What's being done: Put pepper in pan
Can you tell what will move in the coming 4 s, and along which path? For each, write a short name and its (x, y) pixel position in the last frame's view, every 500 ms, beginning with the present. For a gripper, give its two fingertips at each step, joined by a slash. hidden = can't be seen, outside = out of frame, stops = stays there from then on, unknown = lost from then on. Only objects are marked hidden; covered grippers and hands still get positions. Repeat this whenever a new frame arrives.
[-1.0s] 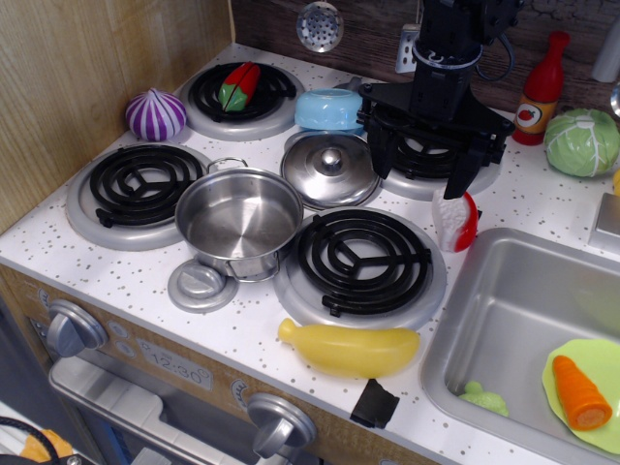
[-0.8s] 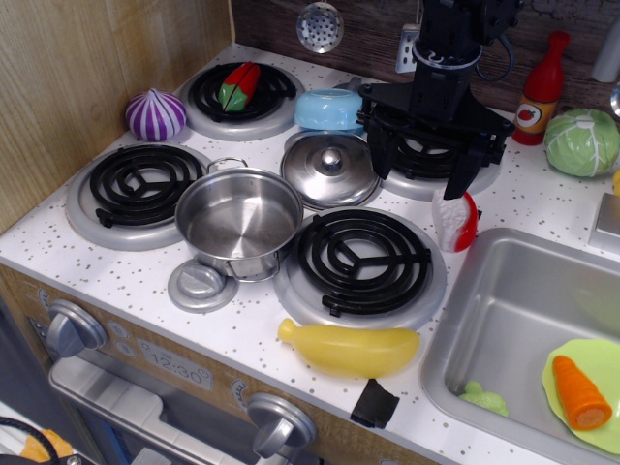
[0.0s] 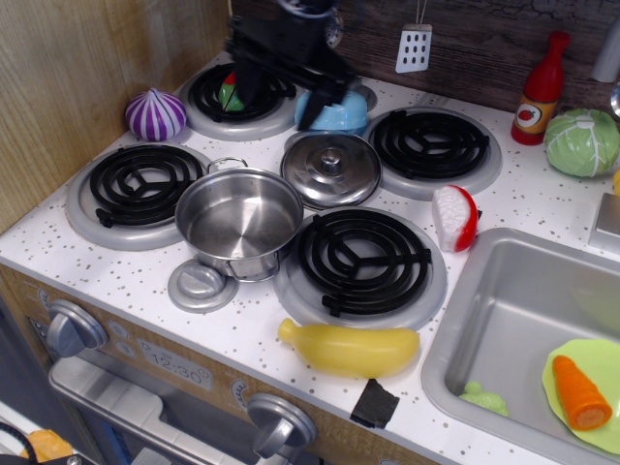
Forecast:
red toy pepper with green stem: (239, 86) (239, 86) (239, 86) (221, 85) (214, 93) (262, 92) (272, 146) (254, 193) (237, 212)
black robot gripper: (243, 105)/(302, 129) (221, 89)/(271, 118) (216, 64)/(261, 96) (206, 77)/(244, 98) (201, 84)/(237, 102) (243, 90)/(284, 107) (247, 146)/(297, 160) (229, 192)/(285, 204) (212, 200)/(281, 210)

